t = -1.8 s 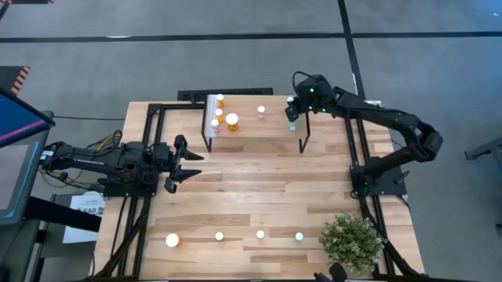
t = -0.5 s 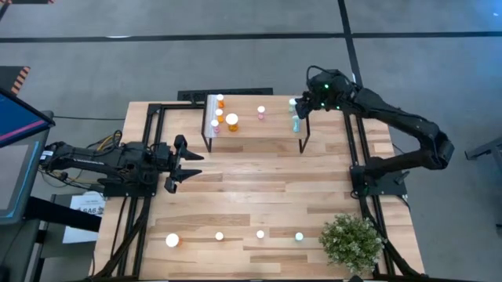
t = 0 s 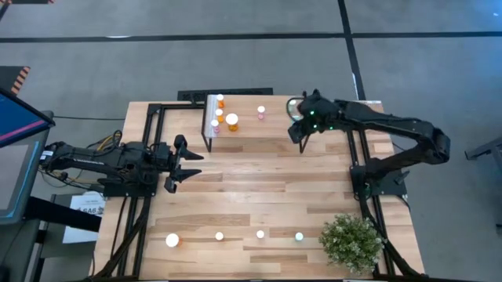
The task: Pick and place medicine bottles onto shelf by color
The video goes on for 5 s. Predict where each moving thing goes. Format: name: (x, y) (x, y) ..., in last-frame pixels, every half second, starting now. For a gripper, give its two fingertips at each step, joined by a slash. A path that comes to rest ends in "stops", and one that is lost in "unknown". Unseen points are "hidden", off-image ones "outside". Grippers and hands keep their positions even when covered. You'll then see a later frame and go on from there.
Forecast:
green medicine bottle: (296, 124) (296, 123) (294, 123) (292, 122) (272, 135) (250, 149) (233, 160) (232, 161) stops
robot's left gripper: (204, 159)/(202, 170) (204, 159)/(202, 170) (204, 159)/(202, 170) (204, 159)/(202, 170) (206, 160)/(203, 171) (220, 162)/(216, 177) (232, 159)/(230, 176) (232, 157)/(230, 173) (231, 156)/(230, 169) stops
robot's right gripper: (290, 127)/(298, 122) (291, 128)/(300, 123) (290, 130)/(298, 125) (292, 127)/(297, 125) (273, 136)/(277, 132) (248, 166)/(249, 160) (234, 167)/(235, 160) (232, 169)/(233, 162) stops

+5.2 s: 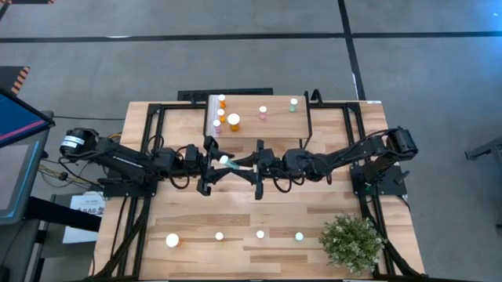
green medicine bottle: (230, 163) (230, 163) (231, 164) (228, 165) (226, 167) stops
robot's left gripper: (234, 156)/(233, 168) (235, 159)/(234, 167) (236, 161)/(235, 167) (230, 158)/(230, 164) (229, 165)/(230, 171) stops
robot's right gripper: (230, 170)/(231, 163) (231, 171)/(231, 163) (231, 174)/(233, 164) (240, 169)/(242, 157) (233, 171)/(234, 159) (223, 175)/(225, 160) (231, 175)/(233, 158) (233, 176)/(238, 160) (232, 171)/(237, 156) stops

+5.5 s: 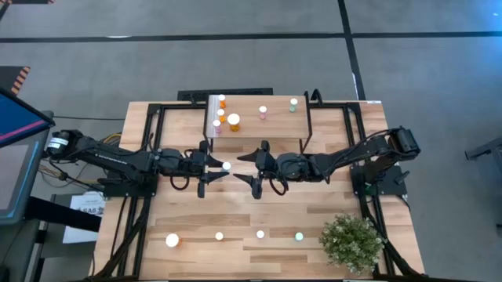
robot's right gripper: (233, 173)/(238, 157) (232, 175)/(234, 159) (231, 173)/(233, 157) (230, 173)/(231, 157) (225, 173)/(227, 157) (220, 176)/(222, 160) (221, 176)/(222, 164) (222, 175)/(222, 167) stops

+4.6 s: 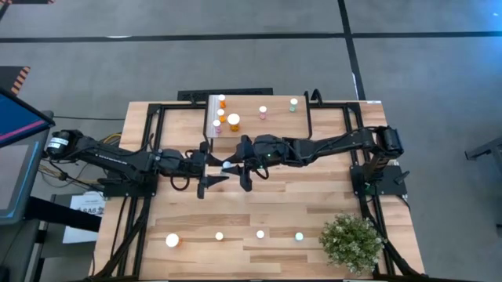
green medicine bottle: (227, 168) (227, 168) (233, 168) (249, 150) (264, 136) (283, 123) (292, 118) stops
robot's left gripper: (229, 165)/(229, 176) (228, 159)/(229, 175) (227, 160)/(228, 175) (221, 158)/(222, 173) stops
robot's right gripper: (222, 171)/(223, 164) (223, 172)/(224, 165) (228, 170)/(229, 162) (245, 152)/(246, 145) (259, 136)/(261, 130) (280, 119)/(284, 114) (286, 117)/(290, 112) (289, 117)/(294, 112) (288, 118)/(295, 110) (294, 116)/(301, 108) (288, 155)/(290, 143)

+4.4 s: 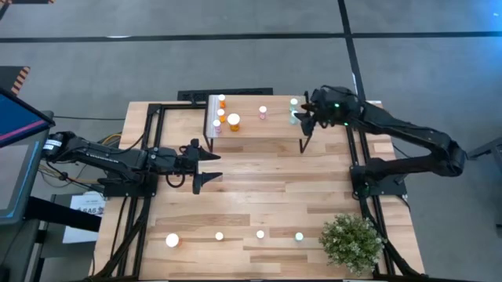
pink medicine bottle: (260, 235) (260, 235) (260, 235) (260, 235) (260, 235) (260, 235) (260, 235) (260, 235) (260, 235) (261, 200) (262, 164)
robot's left gripper: (221, 158)/(223, 173) (221, 160)/(222, 175) (221, 164)/(221, 179) (219, 168)/(216, 185) stops
robot's right gripper: (294, 114)/(301, 107) (290, 145)/(293, 133) (280, 206)/(278, 192) (267, 242)/(264, 228) (258, 241)/(256, 227) (260, 238)/(259, 224) (261, 242)/(259, 229) (260, 241)/(259, 228) (260, 239)/(259, 231) (259, 231)/(259, 223) (260, 175)/(261, 167)

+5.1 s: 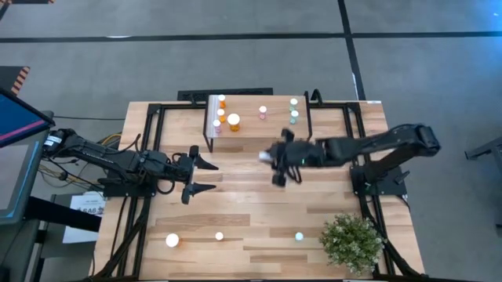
pink medicine bottle: (263, 157) (266, 143) (270, 128) (272, 122) stops
robot's left gripper: (219, 170)/(216, 186) (219, 170)/(216, 186) (219, 169)/(216, 186) (219, 170)/(216, 186) (218, 170)/(216, 187) (215, 190)/(211, 204) (217, 221)/(213, 234) (222, 224)/(219, 237) (222, 226)/(219, 239) (217, 228)/(213, 242) (209, 220)/(203, 234)
robot's right gripper: (261, 162)/(263, 154) (269, 125)/(273, 119) (269, 125)/(274, 119) (269, 125)/(275, 117) (274, 127)/(281, 118) (278, 162)/(281, 149) (277, 206)/(276, 191) (277, 204)/(276, 189) (276, 204)/(275, 189) (260, 222)/(258, 208) (235, 236)/(232, 223)

